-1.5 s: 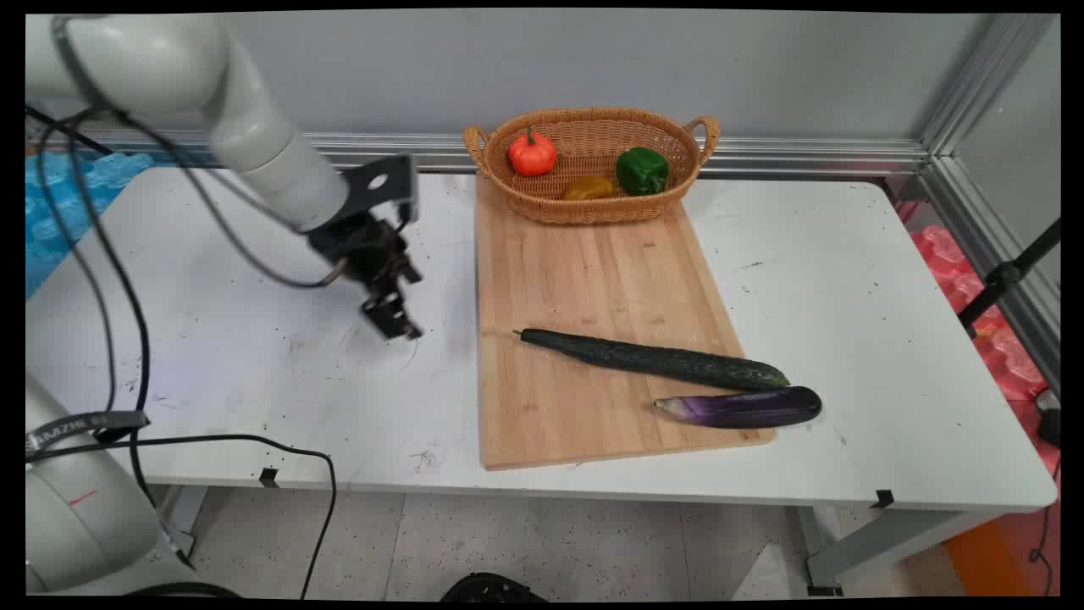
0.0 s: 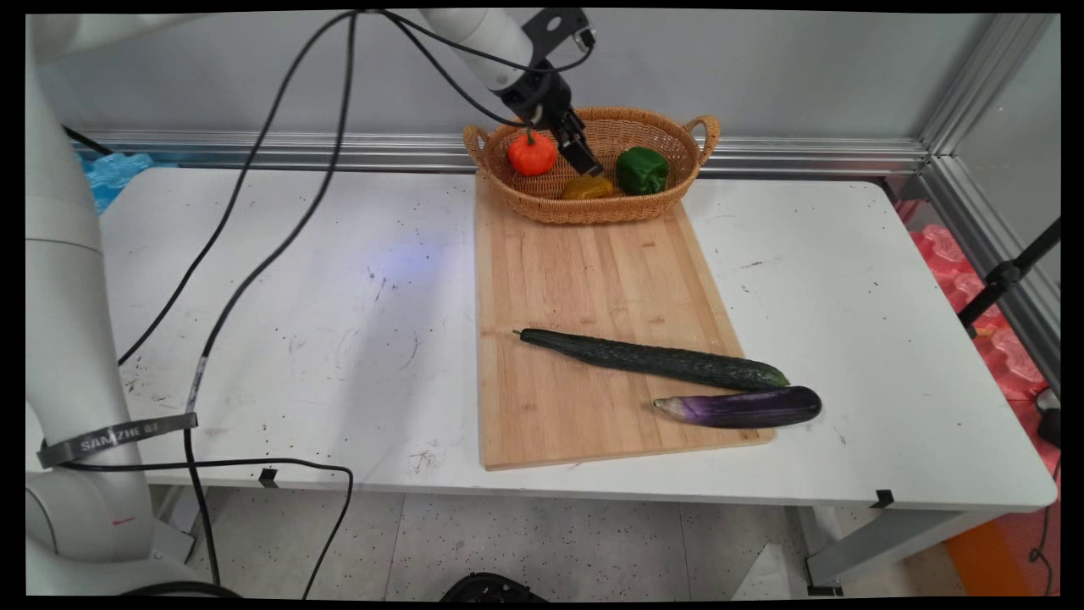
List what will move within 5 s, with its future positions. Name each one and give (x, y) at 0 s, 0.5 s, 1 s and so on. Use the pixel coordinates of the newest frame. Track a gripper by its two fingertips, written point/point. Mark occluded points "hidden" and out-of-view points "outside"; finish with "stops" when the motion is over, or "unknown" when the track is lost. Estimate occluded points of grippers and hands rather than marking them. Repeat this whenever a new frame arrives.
yellow potato: (589, 191) (590, 192) (591, 194) (589, 197) (601, 182) (624, 164) (644, 169) (654, 213) (658, 249) (663, 270) (671, 283)
black robot gripper: (598, 175)/(586, 142) (608, 188)/(596, 156) (611, 202)/(599, 174) (608, 204)/(599, 184) (626, 188)/(614, 170) (650, 170)/(638, 151) (672, 177)/(659, 155) (681, 225)/(670, 198) (682, 263)/(673, 235) (685, 286)/(680, 253) (693, 298)/(686, 268)

